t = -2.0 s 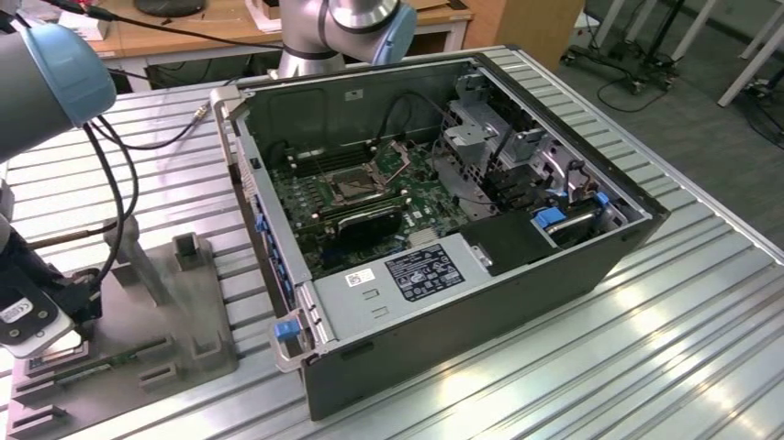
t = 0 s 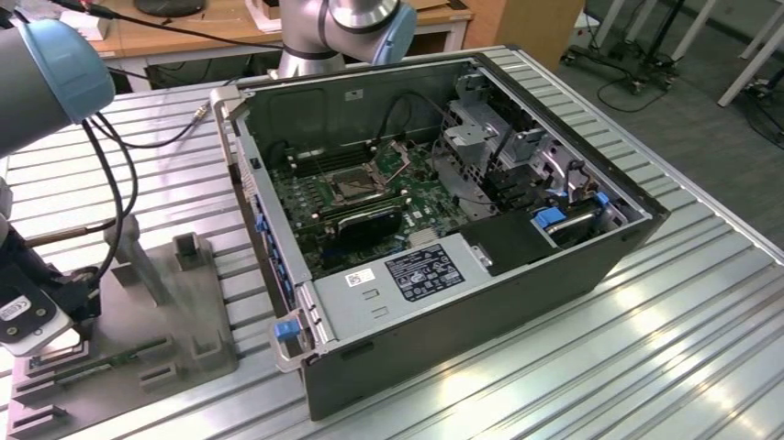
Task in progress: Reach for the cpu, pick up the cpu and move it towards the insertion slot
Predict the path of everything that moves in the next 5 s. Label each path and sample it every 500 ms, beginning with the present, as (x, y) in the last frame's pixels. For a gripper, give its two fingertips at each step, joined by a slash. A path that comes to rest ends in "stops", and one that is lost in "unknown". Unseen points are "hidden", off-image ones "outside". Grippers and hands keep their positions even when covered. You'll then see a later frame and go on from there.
square CPU chip: (56, 350) (55, 348) (55, 346) (54, 345) (53, 343) (51, 341) (50, 340) stops

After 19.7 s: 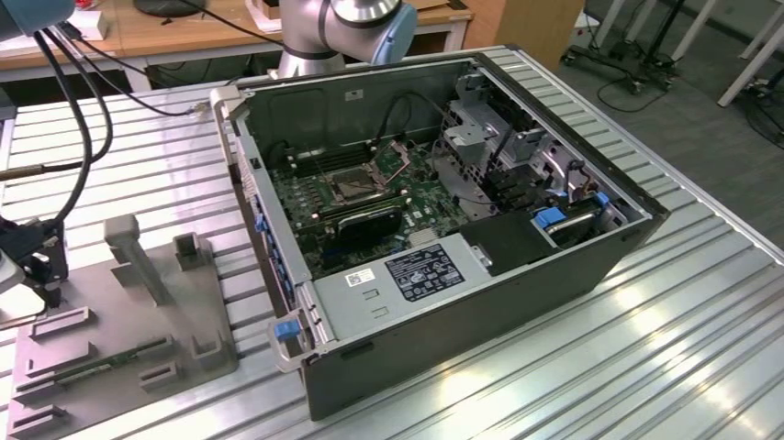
square CPU chip: (21, 313) (20, 312) (19, 312) (18, 311) (17, 310) (16, 308) (15, 307) (13, 305) (11, 304) (9, 302) (6, 300)
gripper: (56, 299)/(1, 313) (55, 299)/(1, 313) (55, 298)/outside (54, 297)/outside (53, 296)/outside (52, 295)/outside (51, 294)/outside (50, 292)/outside (48, 290)/outside stops

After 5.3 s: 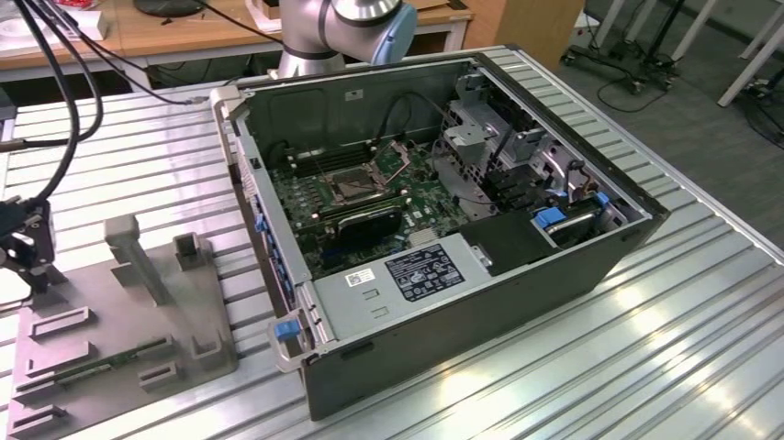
square CPU chip: (5, 298) (3, 296) (1, 294) (0, 292) (0, 289) (0, 286) (0, 283) stops
gripper: (43, 285)/outside (41, 283)/outside (39, 281)/outside (37, 278)/outside (34, 276)/outside (31, 273)/outside (28, 270)/outside (25, 267)/outside stops

